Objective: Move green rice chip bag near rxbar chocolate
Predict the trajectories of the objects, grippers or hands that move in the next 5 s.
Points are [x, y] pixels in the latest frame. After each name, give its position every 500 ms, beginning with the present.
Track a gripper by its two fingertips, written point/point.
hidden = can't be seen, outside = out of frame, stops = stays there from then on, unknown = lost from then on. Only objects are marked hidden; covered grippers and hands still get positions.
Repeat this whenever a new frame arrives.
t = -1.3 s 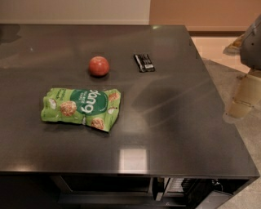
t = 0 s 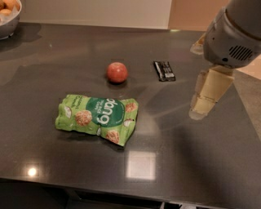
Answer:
green rice chip bag: [98, 118] [98, 118] [98, 118] [98, 118] [98, 118] [98, 118] [98, 118] [98, 118] [100, 115] [105, 108] [116, 96]
robot gripper: [196, 117]/[192, 50] [170, 120]/[170, 56] [144, 124]/[147, 63] [122, 130]/[128, 72] [111, 139]/[117, 84] [103, 144]/[110, 90] [101, 141]/[107, 93] [101, 137]/[107, 99] [105, 129]/[109, 106] [112, 119]/[115, 105] [122, 103]/[124, 93]

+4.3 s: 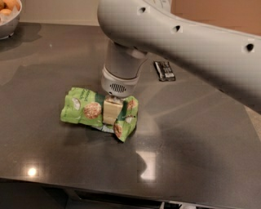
green rice chip bag: [101, 112] [112, 100] [127, 89] [141, 80] [151, 77] [161, 74] [171, 71] [181, 67] [189, 64] [194, 64] [193, 77]
robot gripper: [108, 124]/[111, 109] [118, 108]/[121, 97] [131, 94]/[134, 84] [144, 82]/[146, 74] [154, 77]/[156, 70] [163, 73]/[164, 66] [172, 69]/[173, 62] [181, 65]/[181, 58] [188, 63]/[187, 56] [191, 62]/[190, 55] [186, 67]/[186, 57]

